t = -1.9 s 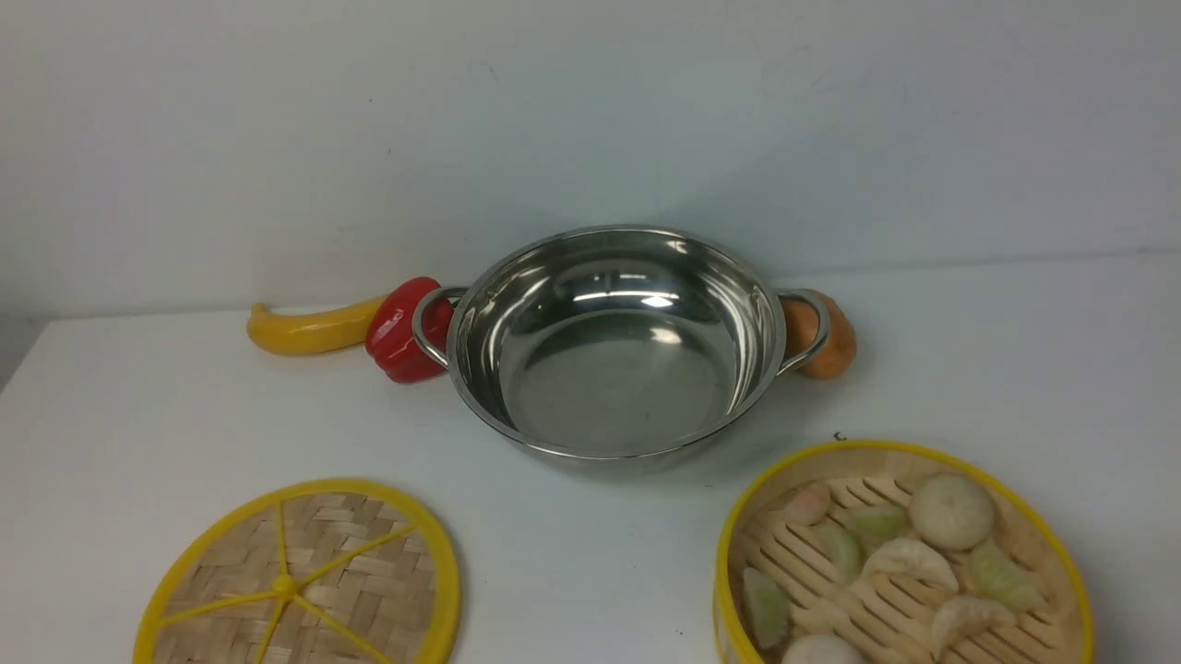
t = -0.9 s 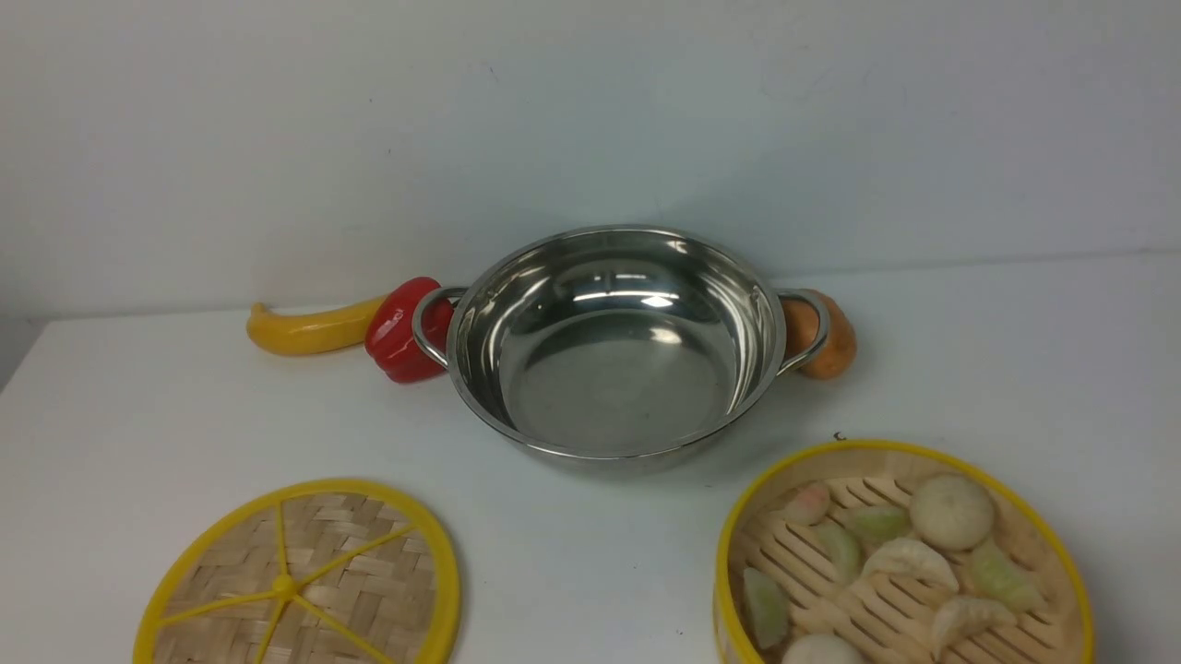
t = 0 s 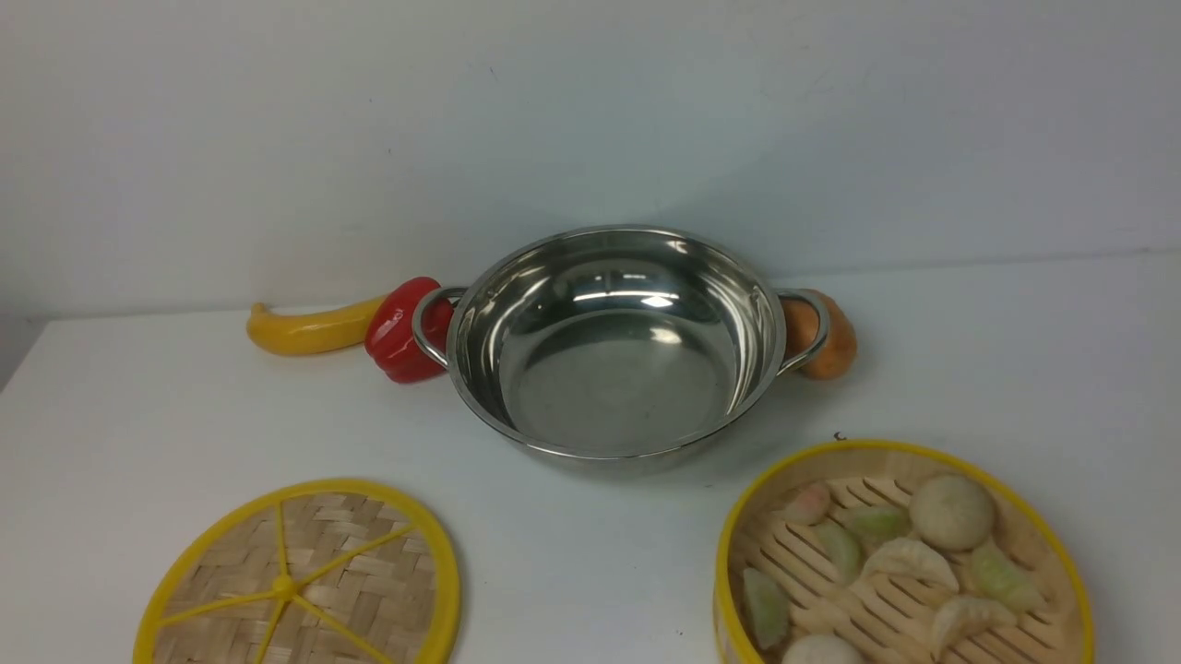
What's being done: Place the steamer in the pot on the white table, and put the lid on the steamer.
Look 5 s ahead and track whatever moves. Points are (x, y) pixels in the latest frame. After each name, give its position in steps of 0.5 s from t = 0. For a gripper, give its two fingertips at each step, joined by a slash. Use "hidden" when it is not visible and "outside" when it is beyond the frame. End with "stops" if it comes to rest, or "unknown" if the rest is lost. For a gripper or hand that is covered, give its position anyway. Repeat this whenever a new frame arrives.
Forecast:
bamboo steamer with dumplings: (902, 605) (902, 605) (902, 605) (902, 605) (902, 605) (902, 605) (901, 607) (902, 611) (902, 615) (924, 623) (951, 587)
robot's right gripper: outside (1164, 563)/outside (1140, 655)/outside (1098, 649)/(1166, 654) (1058, 631)/(1117, 635) (1049, 647)/(1103, 651) (1058, 645)/(1093, 648) (1048, 628)/(1100, 632) (1049, 651)/(1091, 652) (1069, 642)/(1078, 641) (1104, 548)/(1113, 547)

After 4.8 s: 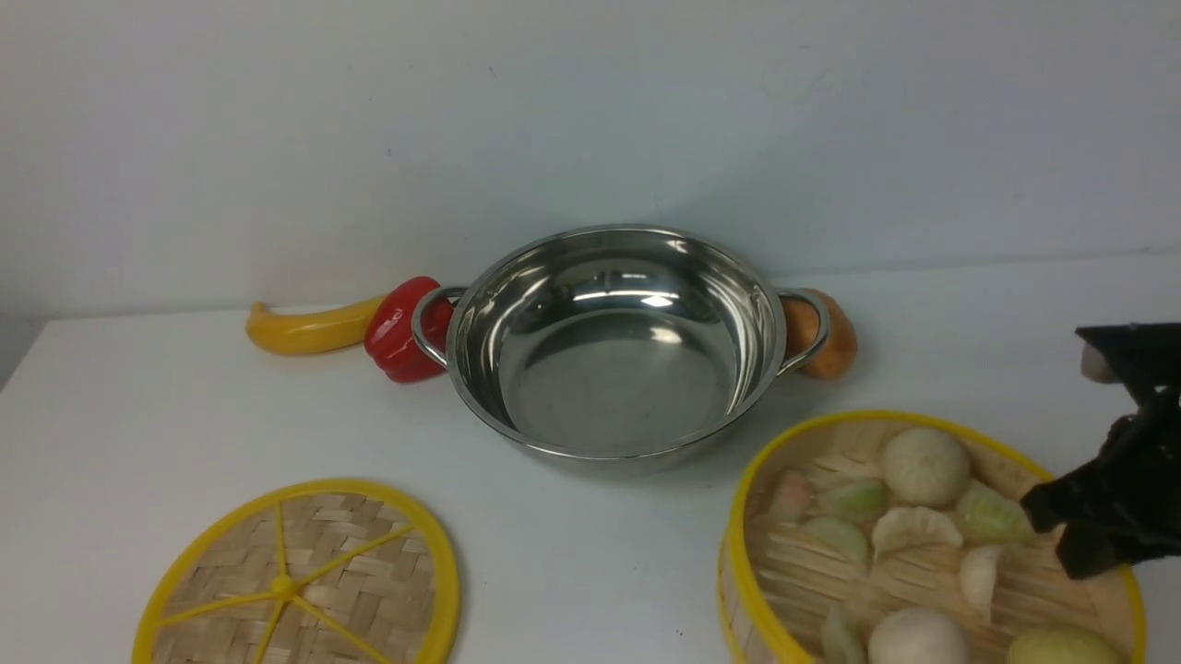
bamboo steamer with dumplings: (932, 592) (961, 562) (892, 459) (743, 343) (650, 299) (621, 307) (620, 326) (620, 342) stops
robot's right gripper: (1069, 571)/(1078, 570) (1111, 520)/(1120, 518) (1027, 408)/(1036, 406) (861, 296)/(868, 294) (753, 246)/(760, 244) (723, 258)/(729, 256) (722, 302)/(728, 300) (705, 300)/(737, 290) (720, 103)/(763, 90) outside outside

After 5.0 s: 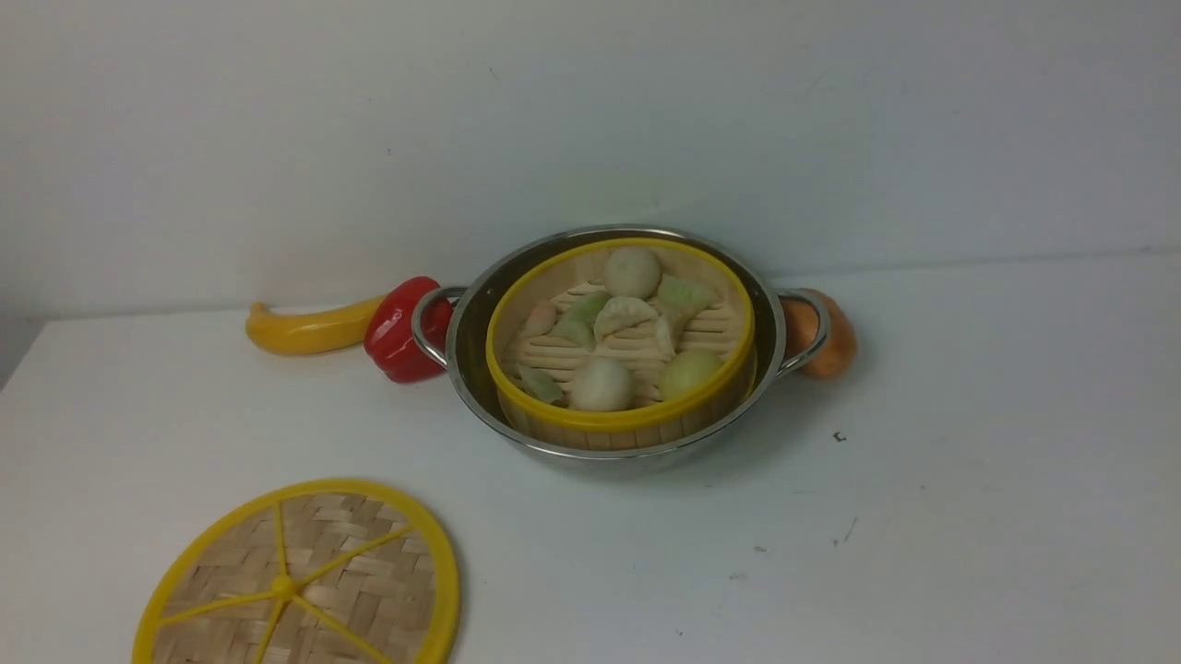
robot's left gripper: outside outside outside outside outside outside outside outside (2, 600)/(54, 583) (180, 552)/(225, 559) (251, 549)/(297, 556)

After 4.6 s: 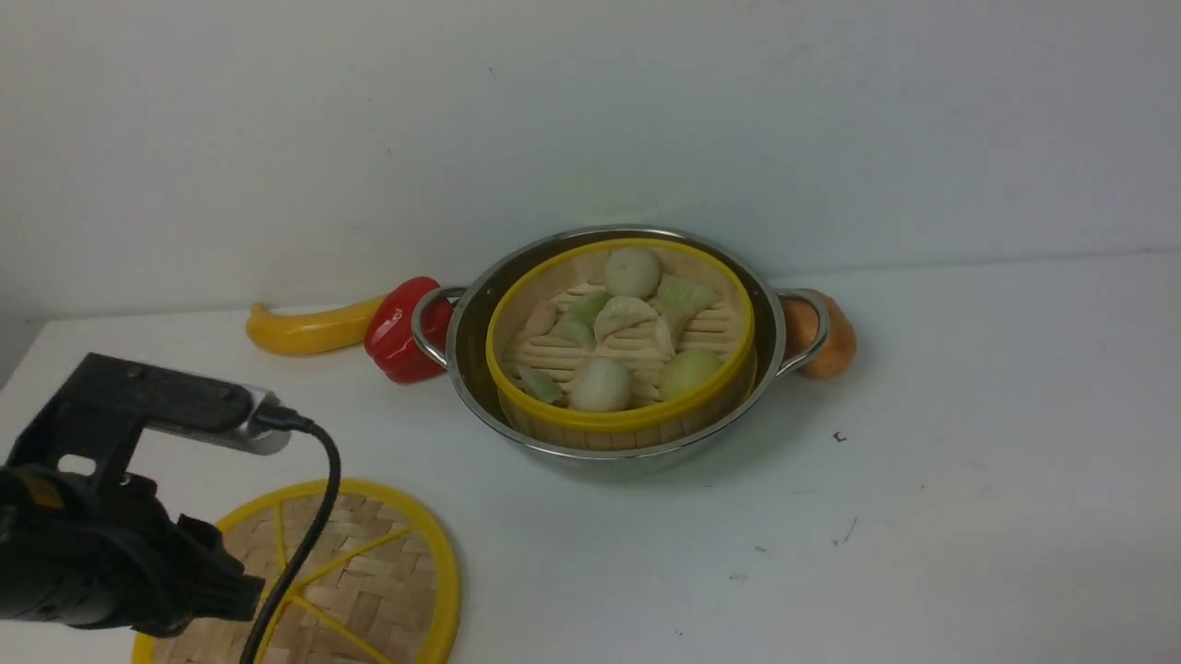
yellow-rimmed woven lid: (295, 598) (295, 598) (295, 598) (295, 598) (284, 591) (293, 498) (418, 318) (555, 252) (574, 292) (624, 306) (614, 321)
robot's left gripper: (196, 552)/(240, 560) (256, 561)/(307, 570) (275, 549)/(324, 559) (280, 583)/(324, 592) (295, 578)/(313, 582) (246, 482)/(265, 488) (418, 229)/(434, 239) (551, 221)/(564, 231) (567, 262)/(578, 273) (631, 255)/(638, 269) (613, 267)/(622, 280)

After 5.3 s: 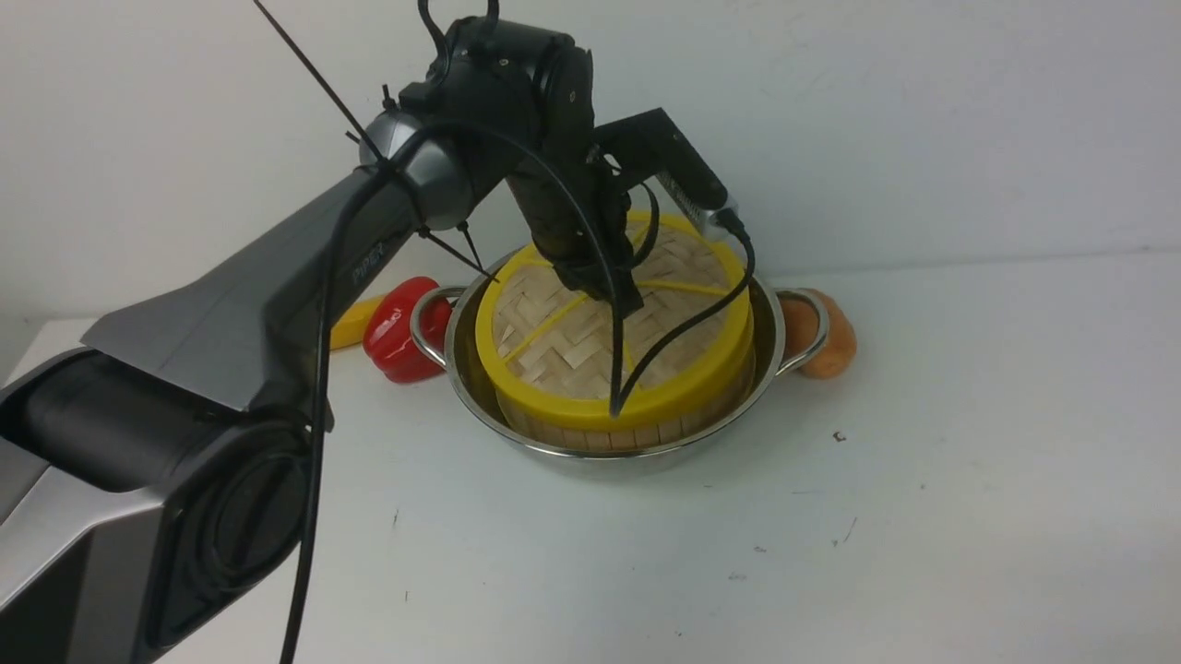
robot's left gripper: (608, 269)/(618, 281) (612, 262)/(620, 275) (615, 265)/(623, 278) (612, 253)/(629, 283) (522, 81)/(587, 137) outside outside (147, 140)/(156, 142) (13, 616)/(25, 614) outside outside

